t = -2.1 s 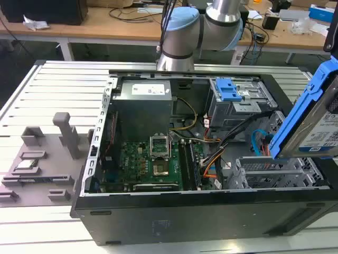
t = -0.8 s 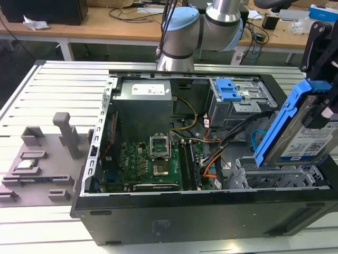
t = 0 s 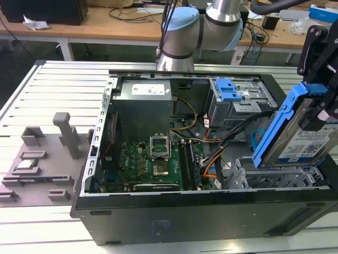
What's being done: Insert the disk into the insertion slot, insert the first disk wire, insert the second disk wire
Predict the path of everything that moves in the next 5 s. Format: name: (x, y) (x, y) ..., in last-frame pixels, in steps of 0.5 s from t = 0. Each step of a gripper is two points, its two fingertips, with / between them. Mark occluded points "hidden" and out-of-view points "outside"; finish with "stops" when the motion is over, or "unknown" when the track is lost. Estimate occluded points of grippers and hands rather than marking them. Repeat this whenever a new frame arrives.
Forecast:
hard disk in blue caddy: (306, 129) (303, 130) (299, 131) (295, 131) (293, 132) (289, 135) (285, 140) (282, 144) (279, 149) (276, 152) (275, 154)
black two-finger gripper: (306, 124)/(310, 128) (302, 124)/(306, 129) (298, 125)/(302, 129) (294, 125)/(298, 130) (292, 126)/(295, 131) (288, 129)/(292, 133) (284, 134)/(288, 138) (281, 138)/(285, 142) (278, 143)/(282, 147) (276, 146)/(279, 150) (275, 149)/(278, 153)

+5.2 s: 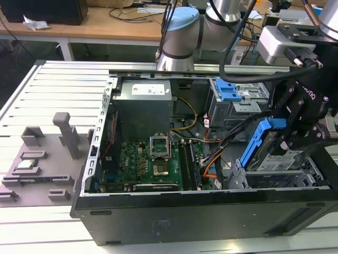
hard disk in blue caddy: (274, 155) (266, 171) (261, 181) stops
black two-finger gripper: (274, 150)/(277, 153) (270, 144)/(278, 153) (269, 140)/(279, 152) (273, 139)/(281, 150) (276, 139)/(283, 147) (280, 138)/(285, 144) (280, 134)/(284, 139) (278, 130)/(282, 135) (278, 131)/(282, 137) (277, 131)/(282, 138) (276, 132)/(282, 140)

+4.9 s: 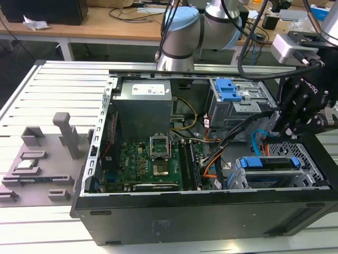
red and orange power cable with black plug: (267, 146) (267, 146) (268, 146) (269, 146) (270, 147) (271, 147) (272, 148) stops
black two-finger gripper: (276, 131)/(282, 140) (275, 133)/(281, 141) (275, 135)/(281, 144) (276, 140)/(281, 147) (277, 145)/(281, 151) (279, 150)/(282, 154) (280, 153)/(282, 157) (280, 154)/(282, 158) stops

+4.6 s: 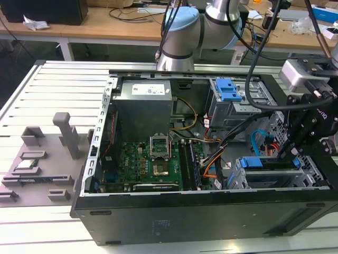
black two-finger gripper: (280, 156)/(283, 160) (280, 157)/(283, 160) (280, 157)/(283, 161) (280, 158)/(283, 161) (280, 158)/(283, 162) (281, 156)/(284, 162) (281, 154)/(286, 161) (286, 145)/(291, 150) (291, 139)/(295, 144) (292, 137)/(296, 142) (292, 135)/(297, 142)

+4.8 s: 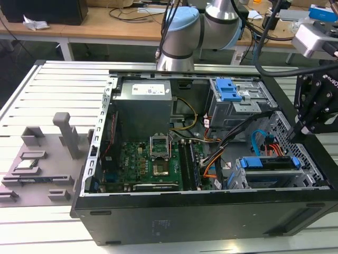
blue SATA data cable: (259, 139) (259, 139) (259, 139) (259, 139) (259, 139) (259, 139) (259, 139) (260, 142) (261, 144) stops
black two-finger gripper: (292, 137)/(296, 142) (291, 134)/(298, 143) (285, 132)/(293, 143) (270, 132)/(277, 142) (264, 134)/(271, 145) (262, 136)/(268, 146) (263, 139)/(267, 144) (265, 147)/(268, 152) (268, 152)/(270, 156) (270, 155)/(272, 159) (271, 156)/(273, 161)

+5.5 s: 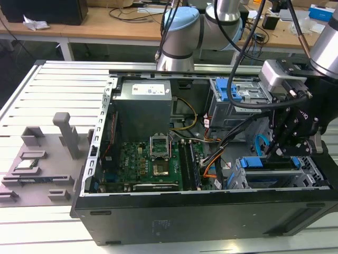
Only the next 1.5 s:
black two-finger gripper: (270, 157)/(273, 161) (270, 158)/(273, 162) (272, 152)/(275, 157) (276, 142)/(279, 147)

